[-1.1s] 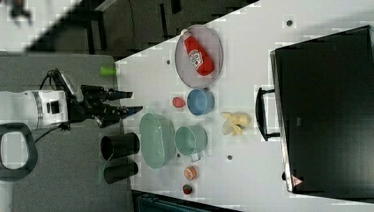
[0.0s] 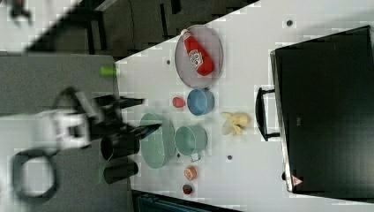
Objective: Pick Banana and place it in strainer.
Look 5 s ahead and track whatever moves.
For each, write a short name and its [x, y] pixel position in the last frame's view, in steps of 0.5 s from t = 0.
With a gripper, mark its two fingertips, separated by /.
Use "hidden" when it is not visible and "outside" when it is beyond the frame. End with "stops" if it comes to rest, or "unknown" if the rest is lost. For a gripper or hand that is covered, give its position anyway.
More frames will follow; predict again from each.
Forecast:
peeled yellow toy banana: [236, 123] [236, 123] [236, 123] [235, 123] [229, 126] [223, 129] [189, 135] [143, 135] [106, 139] [120, 156] [145, 148]
black robot gripper: [144, 101]/[161, 125] [174, 106]/[190, 129] [204, 111]/[219, 132] [230, 116]/[243, 136] [226, 120]/[237, 134] [221, 125]/[230, 133] [186, 130]/[195, 137] [140, 131]/[148, 136] [102, 136]/[111, 139] [117, 153]/[124, 158] [133, 142]/[139, 157]

